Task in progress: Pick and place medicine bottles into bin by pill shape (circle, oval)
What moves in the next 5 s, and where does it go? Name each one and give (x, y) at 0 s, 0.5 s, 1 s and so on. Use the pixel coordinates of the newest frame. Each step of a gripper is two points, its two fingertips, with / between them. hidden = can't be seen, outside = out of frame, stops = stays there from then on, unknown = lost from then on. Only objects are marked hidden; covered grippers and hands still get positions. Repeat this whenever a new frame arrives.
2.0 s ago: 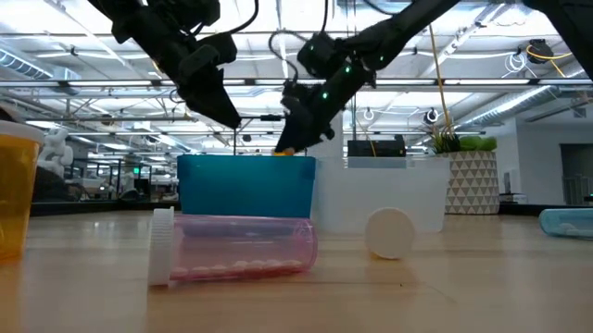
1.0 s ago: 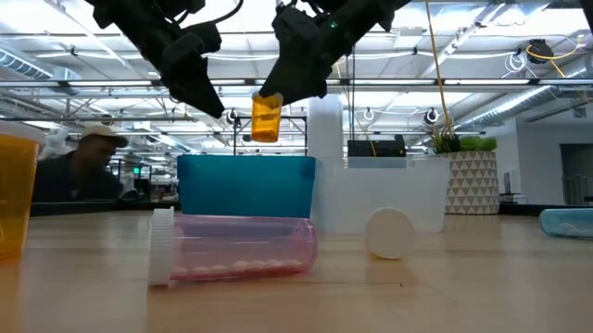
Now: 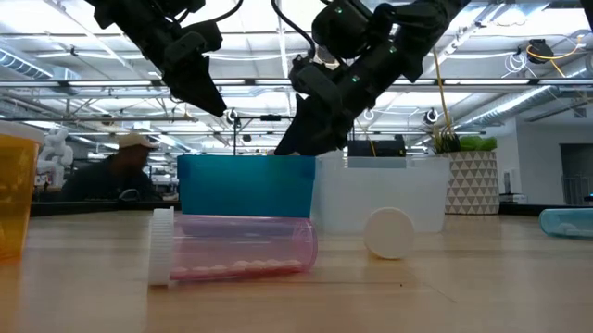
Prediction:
robot's left gripper: (222, 116)/(225, 111) (224, 115)/(226, 110) (224, 114)/(227, 110) (222, 115)/(226, 111) (215, 123)/(221, 122) (209, 144)/(224, 141) (199, 169)/(222, 169) (208, 183)/(230, 184) (210, 186)/(225, 187) (212, 183)/(226, 183) (226, 141)/(238, 137)
robot's right gripper: (282, 151)/(290, 158) (283, 159)/(291, 165) (280, 162)/(289, 168) (283, 120)/(292, 133) (356, 93)/(351, 103) (386, 91)/(383, 98) (379, 83)/(378, 93) stops

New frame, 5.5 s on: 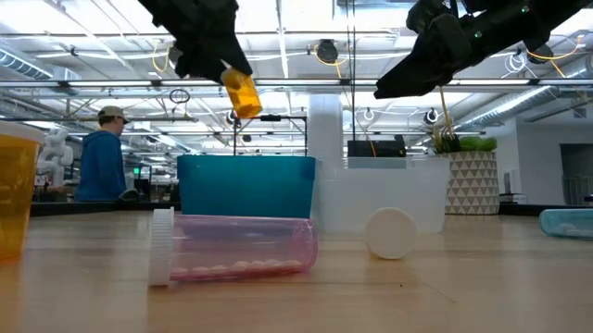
small orange pill bottle: (241, 91) (250, 112) (259, 134) (269, 155) hidden hidden hidden hidden hidden hidden hidden
robot's left gripper: (240, 88)/(251, 76) (263, 67)/(272, 48) (271, 102)/(280, 88) (273, 146)/(281, 144) (280, 168)/(288, 172) (280, 167)/(287, 172) (279, 165)/(289, 172) (280, 139)/(291, 141) (275, 101)/(284, 93) (274, 86)/(282, 68) (277, 76)/(284, 54)
robot's right gripper: (378, 82)/(377, 91) (378, 81)/(376, 90) (384, 71)/(376, 87) (384, 71)/(376, 87) (384, 71)/(376, 88) (384, 71)/(376, 88) (384, 71)/(376, 88) (384, 69)/(377, 88) (423, 9)/(400, 45) outside outside

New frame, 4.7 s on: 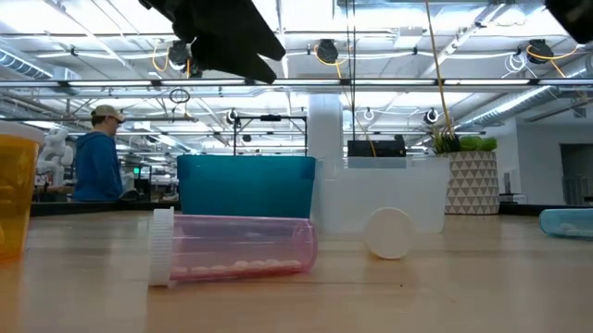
orange pill bottle: hidden hidden hidden hidden hidden hidden hidden (417, 46) (404, 52) stops
robot's left gripper: (275, 80)/(283, 59) (277, 76)/(285, 55) (283, 75)/(291, 55) (286, 71)/(296, 48) (291, 58)/(300, 31) (287, 40)/(291, 4) (280, 16)/outside outside outside (388, 16)/outside (401, 39)/(427, 3)
robot's right gripper: outside outside outside outside outside outside (533, 53)/(476, 99) (397, 71)/(388, 96) (391, 74)/(384, 97) (399, 92)/(390, 110) (397, 84)/(388, 103)

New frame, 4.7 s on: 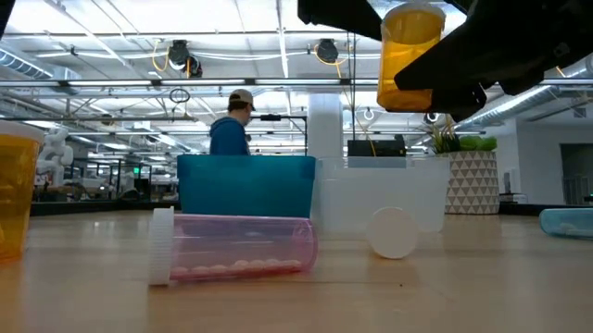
orange pill bottle: (410, 57) (407, 53) (406, 51) (404, 47) (395, 25) (314, 29) (258, 73) (243, 115) hidden hidden hidden
robot's left gripper: (387, 34)/outside (405, 48)/(428, 16) (411, 41)/(431, 16) (410, 41)/(430, 16) (400, 17)/outside (320, 13)/outside (266, 65)/(272, 63) (245, 111)/(256, 116) (237, 148)/(251, 152) (235, 162)/(249, 165) (236, 164)/(249, 168)
robot's right gripper: (399, 88)/(390, 107) (396, 81)/(387, 100) (395, 78)/(386, 98) (395, 78)/(386, 98) (404, 47)/(384, 88) (441, 17)/(406, 69) (459, 7)/(417, 62) stops

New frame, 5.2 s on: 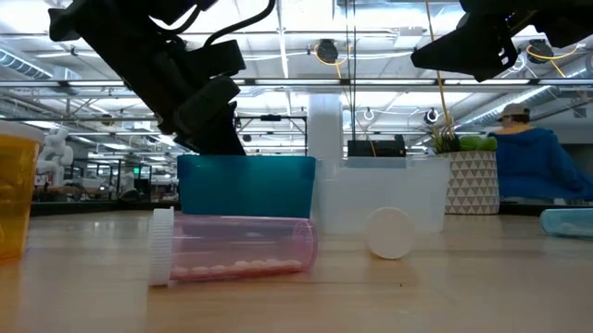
orange pill bottle: (7, 191) (7, 191) (7, 191) (7, 191) (7, 191) (7, 191) (7, 191) (7, 191) (10, 191) (32, 159) (137, 108)
robot's left gripper: (236, 166)/(249, 170) (242, 149)/(257, 152) (207, 42)/(198, 5) outside (66, 7)/outside (61, 111)/outside (60, 143)/outside (54, 144)/outside (48, 159)/outside (61, 156)/outside (202, 50)/(148, 28)
robot's right gripper: (462, 8)/(417, 61) (462, 8)/(418, 61) outside/(424, 59) (483, 0)/(424, 58) (483, 1)/(425, 59) (484, 3)/(425, 60) (484, 5)/(425, 61) (485, 5)/(425, 62) (488, 3)/(427, 61) (488, 3)/(427, 61) (499, 9)/(432, 66)

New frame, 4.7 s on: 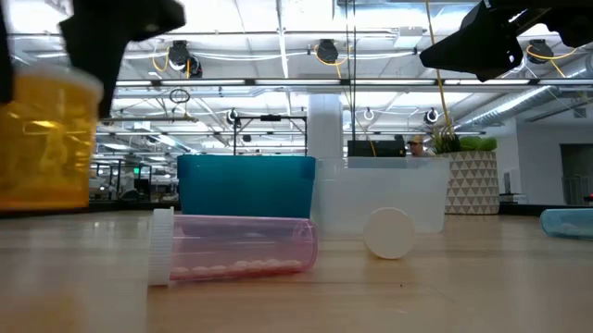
orange pill bottle: (45, 139) (198, 87) (264, 94) (273, 136) hidden hidden hidden hidden hidden hidden hidden
robot's left gripper: (101, 119)/(15, 108) (248, 44)/(213, 30) (284, 83)/(266, 80) (286, 121)/(271, 124) (284, 146)/(268, 152) (291, 131)/(274, 136) (224, 46)/(193, 23) (162, 58)/(110, 42) (174, 76)/(132, 62) (178, 72)/(134, 55) (178, 71)/(135, 54)
robot's right gripper: (488, 3)/(427, 61) (501, 24)/(435, 77) (543, 5)/(455, 72) outside/(471, 59) outside/(471, 59) outside/(471, 60) outside/(444, 31) outside/(294, 72) (314, 209)/(271, 202) (297, 223)/(270, 213) (303, 230)/(268, 210)

